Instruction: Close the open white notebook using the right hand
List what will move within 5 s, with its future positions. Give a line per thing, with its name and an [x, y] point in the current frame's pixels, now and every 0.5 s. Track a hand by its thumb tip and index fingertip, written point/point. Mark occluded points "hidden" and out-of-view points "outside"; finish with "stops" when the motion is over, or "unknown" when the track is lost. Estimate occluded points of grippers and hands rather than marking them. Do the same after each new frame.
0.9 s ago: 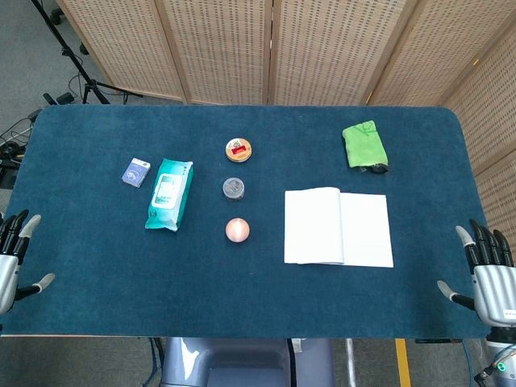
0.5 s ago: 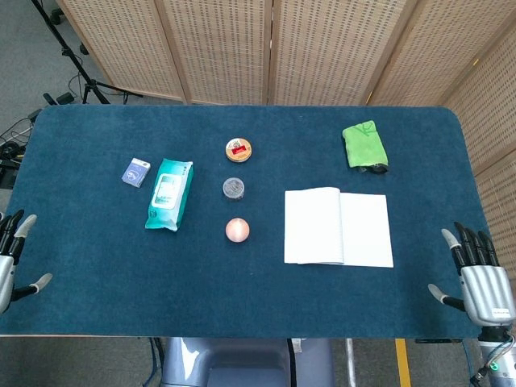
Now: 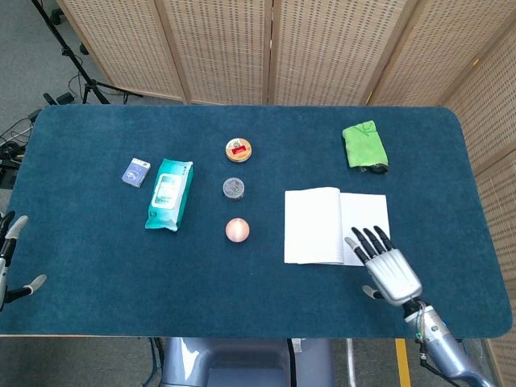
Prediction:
white notebook with yellow-striped cover: [338, 227] [338, 227] [338, 227] [338, 227] [338, 227] [337, 226] [336, 221] [341, 219] [354, 217] [365, 216] [372, 217]
left robot hand: [45, 276]/[27, 217] [40, 277]/[18, 217] [38, 276]/[15, 216] [37, 276]/[14, 215] [36, 276]/[13, 215] [37, 276]/[13, 215] [37, 276]/[15, 216] [37, 278]/[15, 217] [39, 279]/[16, 218] stops
right robot hand: [364, 288]/[347, 239] [328, 270]/[307, 228] [324, 267]/[302, 229] [321, 264]/[298, 228] [318, 260]/[297, 228] [317, 256]/[295, 226] [318, 250]/[297, 221] [326, 245]/[310, 218] [343, 239]/[335, 213] [371, 228]/[373, 202] [374, 230]/[395, 189]

